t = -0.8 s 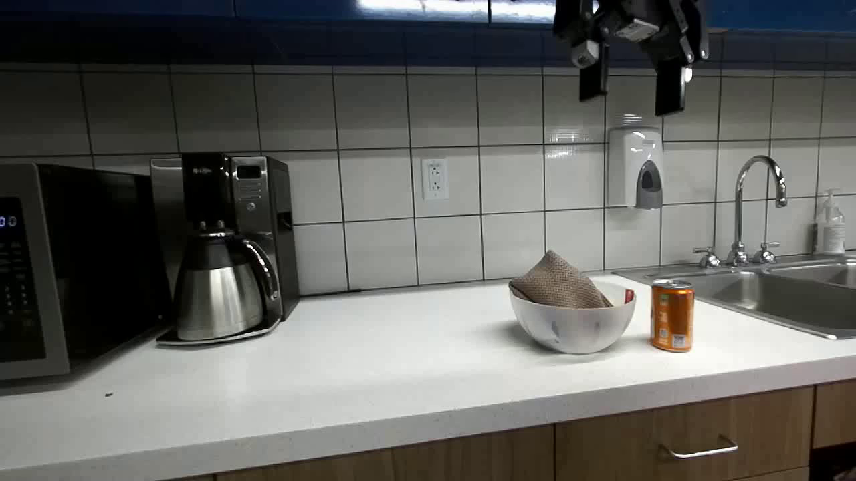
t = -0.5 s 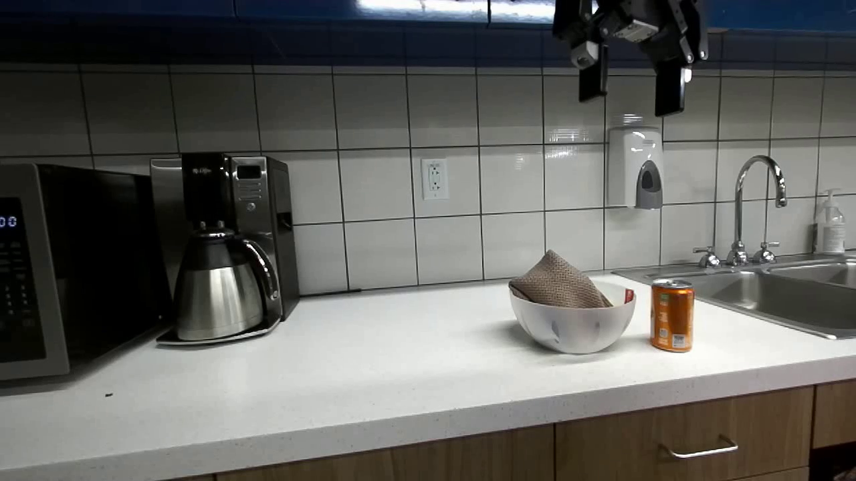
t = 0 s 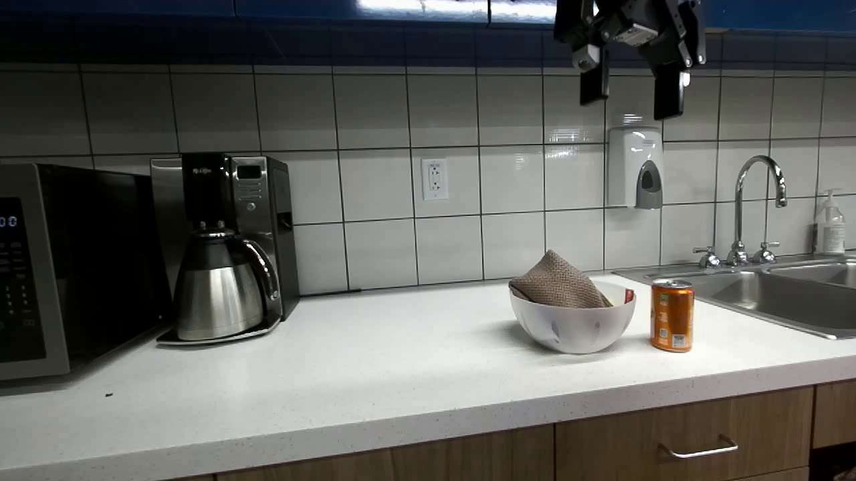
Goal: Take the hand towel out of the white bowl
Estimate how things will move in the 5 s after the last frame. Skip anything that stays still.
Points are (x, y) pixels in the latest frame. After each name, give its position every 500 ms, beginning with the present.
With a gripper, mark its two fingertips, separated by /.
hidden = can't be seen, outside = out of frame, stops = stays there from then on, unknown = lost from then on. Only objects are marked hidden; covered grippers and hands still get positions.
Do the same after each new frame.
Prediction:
gripper: (661, 117)/(599, 103) (666, 149)/(627, 133) (662, 180)/(646, 172) (630, 203)/(617, 209) (612, 231)/(595, 243) (592, 253)/(573, 266) (580, 270)/(561, 282) (577, 283)/(559, 295) (570, 296)/(562, 301) (566, 290)/(566, 290) (565, 261)/(564, 261)

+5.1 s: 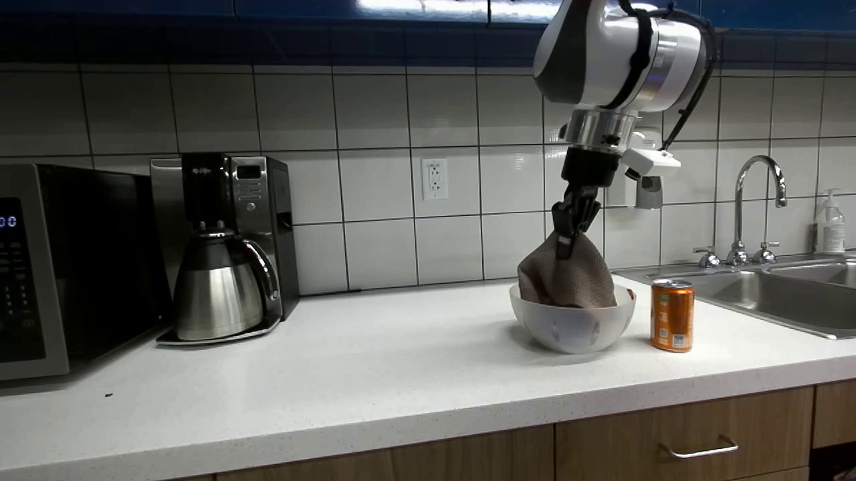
brown hand towel: (567, 285) (563, 255) (556, 227) (528, 216) (486, 223) (447, 255) (431, 301) (424, 323) stops
gripper: (565, 256)/(564, 256) (562, 217)/(561, 217) (557, 173)/(556, 173) (531, 161)/(530, 162) (488, 168)/(487, 168) (448, 198)/(447, 199) (429, 253)/(429, 253) (425, 284)/(424, 288) (425, 275)/(415, 294) (437, 251)/(421, 274) (466, 237)/(442, 250)

